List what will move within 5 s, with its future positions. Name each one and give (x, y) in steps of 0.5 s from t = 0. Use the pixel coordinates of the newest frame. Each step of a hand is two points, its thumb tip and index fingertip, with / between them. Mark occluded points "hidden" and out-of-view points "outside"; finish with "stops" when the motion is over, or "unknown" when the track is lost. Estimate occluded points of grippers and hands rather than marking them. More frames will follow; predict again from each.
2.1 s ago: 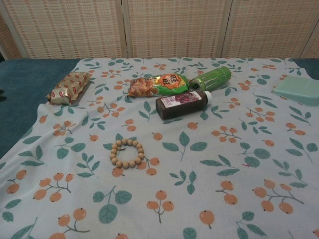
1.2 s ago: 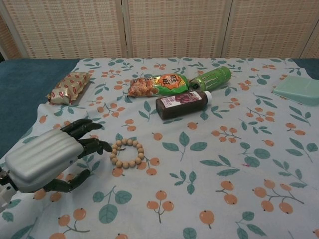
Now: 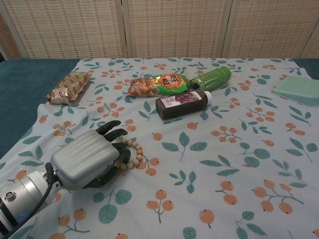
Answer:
wooden bead bracelet: (126, 154) (125, 153) (120, 150) (113, 138) (100, 123) (83, 113) (104, 59) (102, 42) (105, 71) (109, 79) (114, 86)
five-fingered robot hand: (116, 169)/(120, 163) (116, 169)/(120, 161) (113, 165)/(116, 157) (111, 142)/(114, 137) (98, 119)/(102, 120) (77, 108)/(81, 116) (98, 48)/(106, 51) (97, 28)/(105, 34) (104, 49)/(110, 70) (108, 57)/(114, 79) (113, 62)/(118, 85)

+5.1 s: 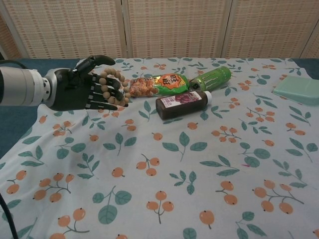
wooden bead bracelet: (115, 87) (119, 99) (125, 111) (134, 122) (137, 121) (135, 127) (134, 125) (132, 120) (128, 123) (124, 132) (125, 121)
five-fingered robot hand: (114, 63)/(119, 86) (119, 88)/(131, 98) (126, 109)/(144, 111) (131, 105)/(151, 119) (135, 103)/(145, 114) (132, 116)/(144, 122) (128, 119)/(147, 122) (125, 120)/(148, 119) (125, 122)/(147, 118) (129, 117)/(147, 112) (123, 104)/(139, 95)

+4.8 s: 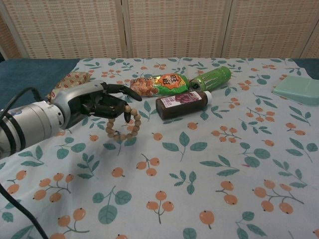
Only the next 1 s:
wooden bead bracelet: (123, 123) (127, 118) (139, 136)
five-fingered robot hand: (125, 107)/(141, 100) (121, 101)/(135, 87) (129, 138)/(144, 106)

